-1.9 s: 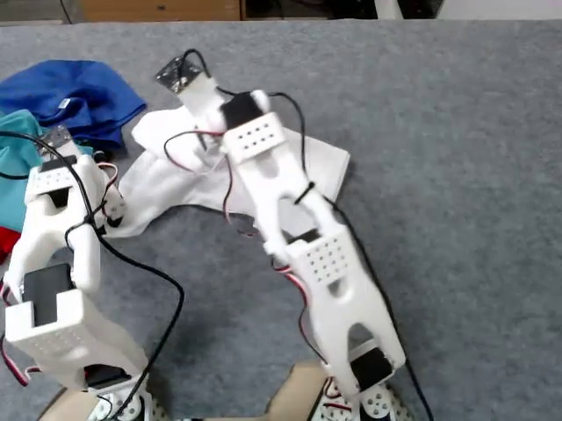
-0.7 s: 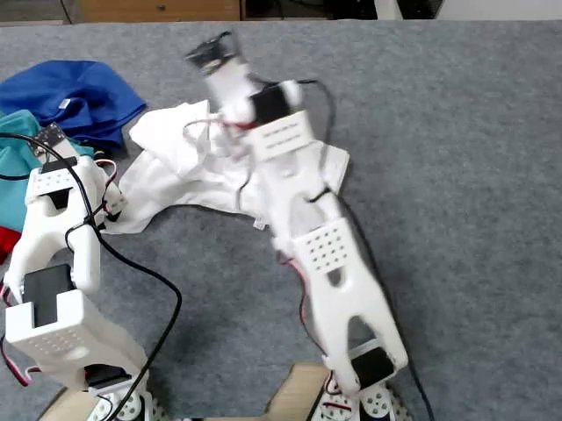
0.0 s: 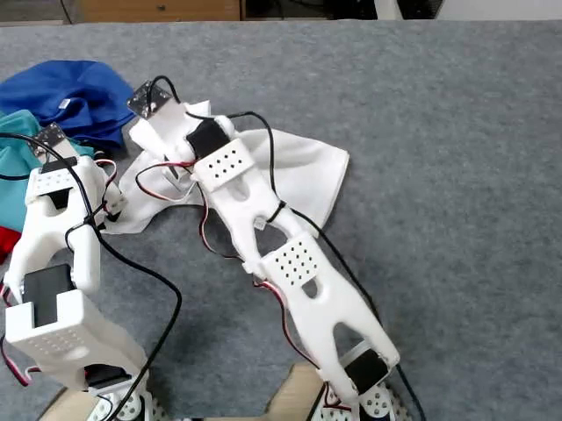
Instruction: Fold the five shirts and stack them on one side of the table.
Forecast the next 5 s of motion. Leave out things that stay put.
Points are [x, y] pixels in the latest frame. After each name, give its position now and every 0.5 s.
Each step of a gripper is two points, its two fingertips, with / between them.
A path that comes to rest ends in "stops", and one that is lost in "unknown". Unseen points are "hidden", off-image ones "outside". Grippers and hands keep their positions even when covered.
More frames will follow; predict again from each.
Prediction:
white printed T-shirt: [238, 171] [240, 169] [243, 166] [259, 160] [290, 166] [237, 183] [248, 232] [278, 236] [288, 239] stops
left gripper: [109, 225]/[114, 220] [111, 225]/[117, 220] [115, 225]/[121, 220] [127, 217]/[132, 213] [148, 144]/[154, 142] [79, 79]/[88, 76] [189, 63]/[199, 60] [265, 96]/[274, 94] [249, 124]/[273, 124] [190, 143]/[228, 143] [167, 196]/[191, 192]
right gripper: [182, 182]/[201, 170] [230, 160]/[238, 155] [287, 132]/[294, 128] [344, 107]/[349, 102] [408, 135]/[411, 129] [373, 214]/[378, 205] [351, 233]/[357, 227] [394, 230]/[402, 225] [420, 233]/[455, 216] [409, 212]/[466, 189] [381, 184]/[420, 172]

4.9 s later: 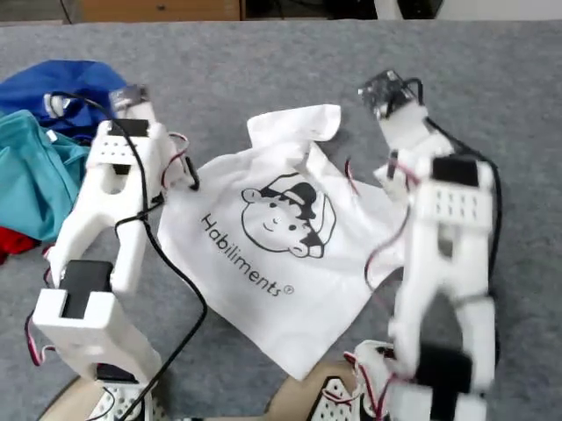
white printed T-shirt: [286, 237] [285, 237] [287, 237] [304, 245] [325, 256] [348, 266] [355, 268] stops
left gripper: [165, 191]/[195, 188] [173, 208]/[182, 205] [174, 210]/[180, 207] [182, 212]/[189, 209] [198, 218]/[204, 215] [220, 228]/[226, 226] [223, 232]/[229, 229] stops
right gripper: [386, 184]/[430, 171] [365, 184]/[392, 176] [383, 198]/[395, 193] [453, 233]/[462, 228] [508, 248]/[521, 243] [522, 228]/[546, 223] [445, 179]/[470, 174] [382, 147]/[406, 142] [378, 156]/[400, 148] [378, 164]/[395, 154] [373, 165]/[387, 157]

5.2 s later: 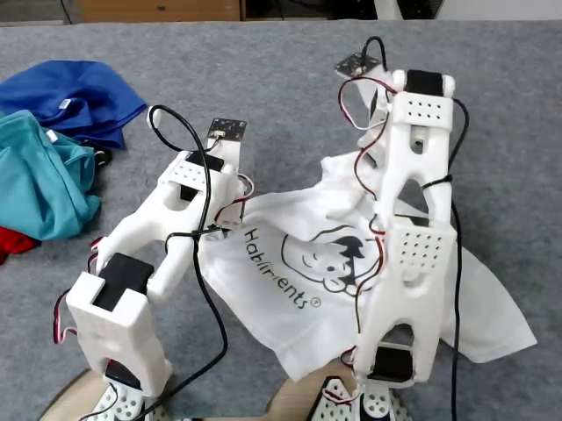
white printed T-shirt: [356, 268] [356, 268] [351, 256] [344, 245] [338, 238] [338, 238] [338, 238] [338, 237] [332, 225] [323, 184] [335, 150]
left gripper: [222, 232]/[228, 230] [222, 232]/[228, 230] [204, 210]/[210, 207] [190, 188]/[201, 183] [149, 177]/[179, 161] [172, 163]/[205, 134] [195, 173]/[209, 156] [209, 159]/[214, 156] [190, 127]/[196, 123] [166, 69]/[172, 66] [111, 84]/[120, 82]
right gripper: [371, 165]/[384, 158] [372, 166]/[378, 160] [367, 117]/[374, 112] [388, 113]/[393, 108] [400, 111]/[405, 105] [400, 111]/[405, 105] [400, 111]/[405, 105] [399, 111]/[404, 105] [402, 104]/[407, 99] [435, 64]/[442, 59] [514, 37]/[524, 35]

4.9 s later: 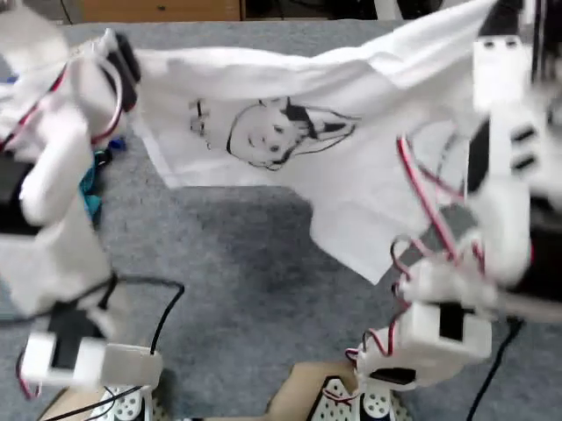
white printed T-shirt: [334, 130] [342, 230] [331, 212] [320, 195] [312, 187] [307, 209] [308, 232] [309, 241] stops
left gripper: [126, 60]/[133, 58] [54, 181]/[65, 177] [93, 141]/[103, 138] [129, 101]/[139, 100] [137, 86]/[145, 84] [157, 128]/[164, 126] [173, 186]/[180, 184] [180, 245]/[187, 243] [188, 274]/[195, 272] [183, 278]/[196, 273] [175, 277]/[198, 266]
right gripper: [504, 3]/[515, 2] [555, 171]/[560, 167] [504, 110]/[512, 105] [454, 51]/[463, 46] [423, 44]/[431, 39] [413, 96]/[420, 91] [424, 149]/[431, 144] [414, 243]/[421, 238] [417, 282]/[424, 277] [416, 285]/[426, 278] [415, 286]/[429, 276]

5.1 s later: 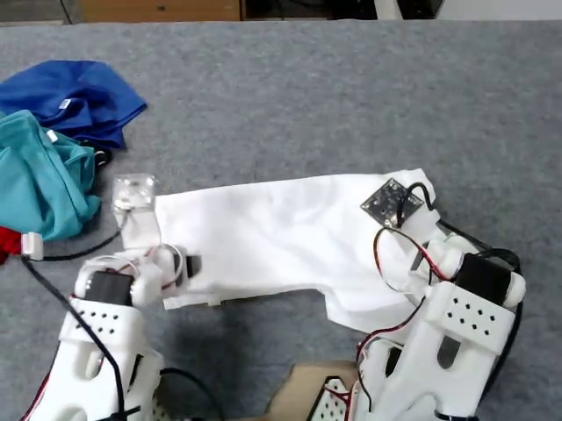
left gripper: [173, 276]/[198, 265] [132, 219]/[157, 210] [155, 226]/[178, 217] [166, 229]/[186, 220] [182, 221]/[198, 211] [181, 219]/[198, 209] [162, 237]/[179, 226] [136, 272]/[151, 262] stops
right gripper: [414, 286]/[430, 275] [420, 274]/[448, 258] [398, 232]/[421, 221] [399, 200]/[419, 190] [403, 185]/[419, 177] [416, 175]/[432, 168] [435, 177]/[451, 170] [404, 273]/[422, 265] [390, 321]/[411, 315] [385, 333]/[406, 328] [382, 335]/[403, 331]

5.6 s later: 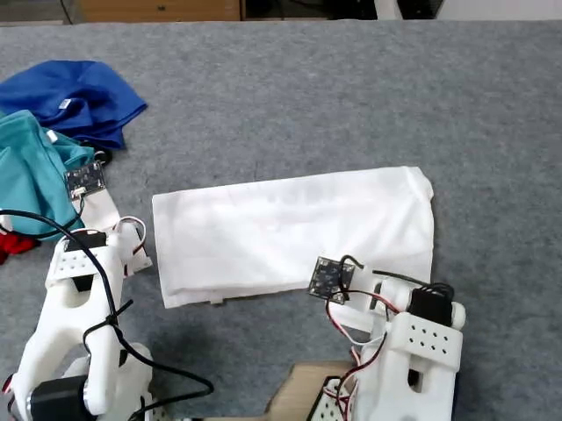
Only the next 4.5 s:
white printed T-shirt: [304, 240] [304, 240] [304, 240] [304, 240] [305, 241] [306, 239] [306, 237] [303, 236] [296, 230] [292, 227]
right gripper: [378, 339]/[400, 335] [380, 339]/[398, 328] [383, 339]/[396, 321] [388, 336]/[399, 316] [389, 333]/[397, 321] [389, 328]/[395, 321] [389, 321]/[395, 316] [387, 292]/[392, 287] [380, 237]/[385, 232] [378, 200]/[384, 195]

